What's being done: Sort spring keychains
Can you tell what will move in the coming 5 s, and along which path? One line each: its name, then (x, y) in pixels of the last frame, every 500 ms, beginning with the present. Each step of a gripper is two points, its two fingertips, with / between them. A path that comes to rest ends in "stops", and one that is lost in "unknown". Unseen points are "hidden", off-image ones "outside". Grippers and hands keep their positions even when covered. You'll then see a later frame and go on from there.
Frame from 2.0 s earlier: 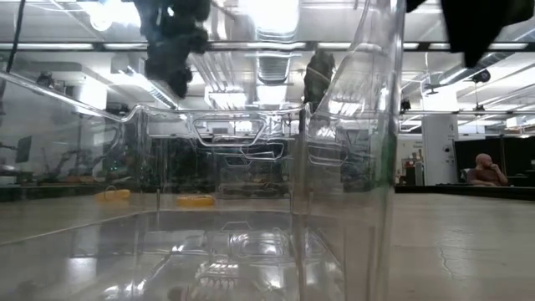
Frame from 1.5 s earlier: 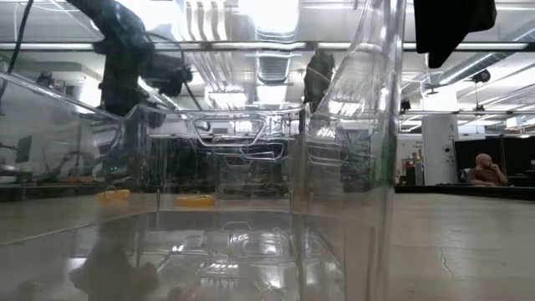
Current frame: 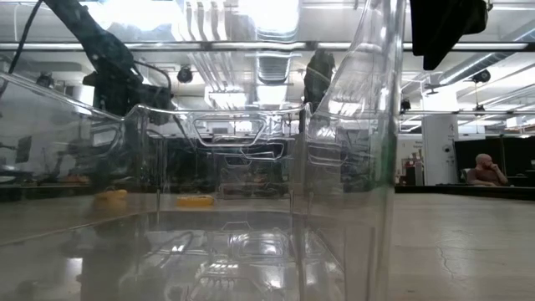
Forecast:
yellow spring keychain: (112, 196) (133, 175) (172, 88) (196, 68) (217, 65) (192, 173) (188, 201) (184, 207) stops
robot's left gripper: (98, 197)/(100, 197) (122, 168)/(122, 168) (166, 86)/(166, 86) (203, 16)/(203, 16) (209, 65)/(209, 65) (173, 156)/(172, 155) (186, 112)/(186, 97) outside outside outside outside
robot's right gripper: (418, 56)/(427, 69) (411, 60)/(420, 73) (394, 69)/(405, 79) (392, 78)/(396, 84) (432, 88)/(430, 88) (430, 88)/(428, 88) (429, 87)/(427, 88) (425, 88)/(424, 88) (424, 88)/(421, 88) stops

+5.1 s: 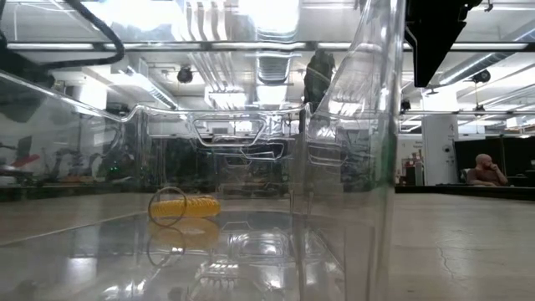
yellow spring keychain: hidden hidden (21, 43) (121, 44) (201, 73) (201, 169) (192, 221) stops
robot's left gripper: outside outside outside (138, 25)/(138, 24) (193, 77)/(193, 77) (193, 160)/(194, 157) (199, 65)/(204, 45) (164, 96)/(176, 90) (162, 157)/(173, 152) (175, 192)/(185, 189) (178, 200)/(180, 200)
robot's right gripper: (420, 88)/(418, 88) (419, 88)/(417, 88) (417, 87)/(415, 88) (411, 87)/(410, 89) (410, 88)/(411, 89) (411, 91)/(412, 92) stops

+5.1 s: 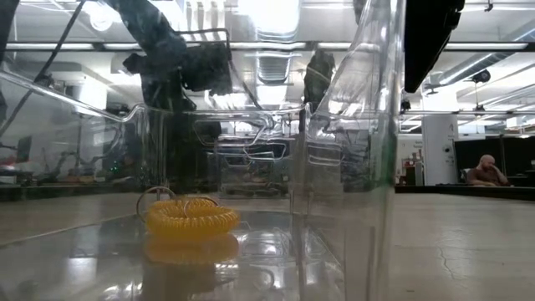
yellow spring keychain: (181, 207) (181, 207) (181, 207) (181, 207) (165, 208) stops
yellow spring keychain: (192, 221) (192, 221) (192, 221) (192, 221) (176, 221) stops
yellow spring keychain: hidden hidden hidden (169, 146) (180, 200) stops
clear plastic bin: (196, 171) (196, 171) (196, 171) (196, 171) (144, 159) stops
robot's left gripper: (178, 196)/(179, 196) (192, 92)/(192, 92) outside (160, 116)/(160, 116) (191, 130)/(195, 119) outside outside (140, 5)/outside (123, 9)/outside (114, 23)/(105, 14) (114, 26)/(105, 17)
robot's right gripper: (408, 92)/(409, 94) (408, 93)/(410, 94) (408, 93)/(410, 94) (407, 93)/(408, 94) (407, 93)/(409, 94) (382, 62)/(383, 71) outside (418, 15)/(417, 18) (450, 12)/(447, 14) (456, 11)/(453, 14) (454, 19)/(451, 21)

